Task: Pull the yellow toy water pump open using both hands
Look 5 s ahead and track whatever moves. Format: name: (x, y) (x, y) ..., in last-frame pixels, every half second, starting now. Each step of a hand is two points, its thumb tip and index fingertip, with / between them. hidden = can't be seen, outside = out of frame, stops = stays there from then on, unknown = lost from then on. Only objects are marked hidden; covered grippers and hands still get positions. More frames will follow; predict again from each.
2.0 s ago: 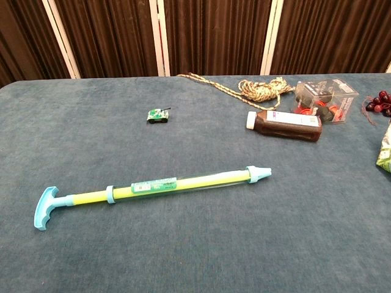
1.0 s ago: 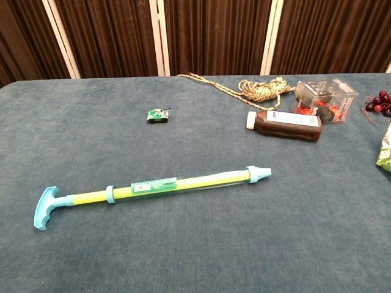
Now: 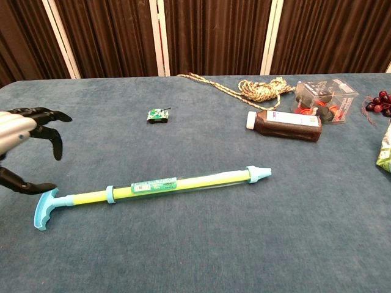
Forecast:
yellow and blue toy water pump: (153, 189) (153, 189) (153, 189) (151, 184) (146, 156) (162, 151) (199, 165) (199, 164) (206, 158) (211, 158) (218, 162)
brown bottle with white cap: (286, 125) (286, 125) (286, 125) (286, 125) (286, 125) (293, 126) (322, 131) stops
left robot hand: (55, 186)/(58, 159) (83, 195)/(80, 176) (90, 205)/(84, 189) (89, 201)/(77, 189) (99, 177)/(83, 165) (119, 170)/(102, 157) (144, 177)/(129, 161) (144, 174)/(129, 158) (151, 168)/(136, 152) (156, 169)/(140, 153) (161, 172)/(145, 155)
right robot hand: outside outside outside outside outside outside outside outside (388, 181)/(373, 132) (356, 180)/(348, 140) (329, 181)/(325, 149)

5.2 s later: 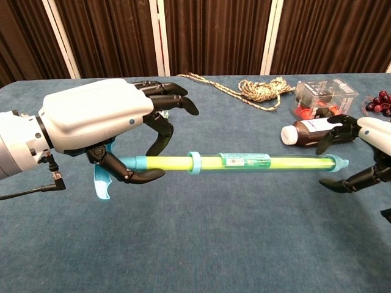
yellow and blue toy water pump: (221, 163) (231, 163) (232, 163) (235, 162) (233, 146) (234, 131) (241, 122) (243, 120) (249, 148) (254, 166) (254, 166)
left robot hand: (164, 173)/(148, 156) (170, 174)/(154, 157) (170, 171)/(154, 154) (166, 170)/(151, 153) (144, 157)/(128, 140) (115, 145)/(99, 129) (96, 140)/(81, 125) (89, 140)/(74, 125) (76, 153)/(96, 103) outside outside
right robot hand: (321, 181)/(318, 153) (313, 179)/(312, 154) (316, 177)/(316, 158) (326, 174)/(326, 156) (348, 156)/(347, 139) outside outside outside outside outside outside

